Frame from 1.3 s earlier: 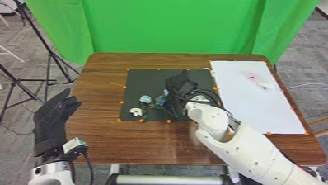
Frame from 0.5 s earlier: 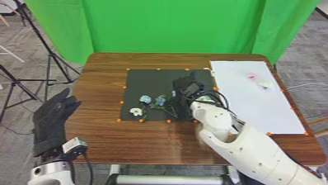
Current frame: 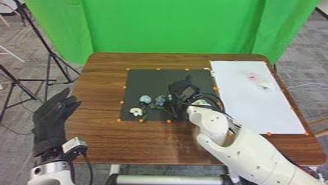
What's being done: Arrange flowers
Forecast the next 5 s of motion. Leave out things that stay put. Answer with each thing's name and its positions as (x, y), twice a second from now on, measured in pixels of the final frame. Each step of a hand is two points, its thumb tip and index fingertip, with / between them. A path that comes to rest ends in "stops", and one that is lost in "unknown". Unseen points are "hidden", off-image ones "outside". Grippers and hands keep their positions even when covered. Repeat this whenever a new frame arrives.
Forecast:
right hand: (175, 101)/(172, 96) (175, 102)/(172, 96) (175, 102)/(172, 96) (175, 103)/(172, 96) (183, 88)/(179, 76) (218, 75)/(223, 62) (247, 72)/(255, 61) (255, 80)/(262, 69) (259, 86)/(264, 75) (262, 88)/(265, 78) (261, 88)/(264, 80)

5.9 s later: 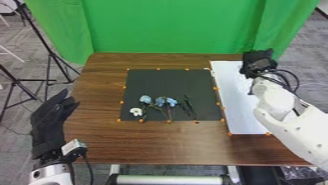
large white flower head: hidden hidden (189, 83) (184, 89) (183, 93) stops
right hand: (246, 75)/(243, 68) (215, 79)/(213, 72) (189, 87)/(187, 79) (185, 94)/(183, 86) (186, 97)/(183, 89) (183, 99)/(181, 86) (200, 88)/(200, 75) (218, 77)/(220, 65) (237, 72)/(242, 60) (241, 75)/(245, 65) (244, 79)/(249, 69)

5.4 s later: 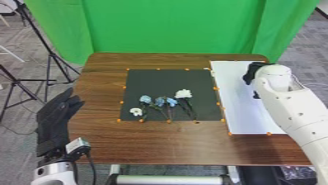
right hand: (247, 82)/(251, 72) (249, 82)/(254, 72) (252, 84)/(255, 74) (254, 84)/(256, 76) (251, 79)/(252, 73) (239, 80)/(240, 73) (221, 92)/(220, 85) (208, 103)/(207, 96) (201, 107)/(200, 100) (199, 107)/(201, 98) (204, 105)/(198, 96)

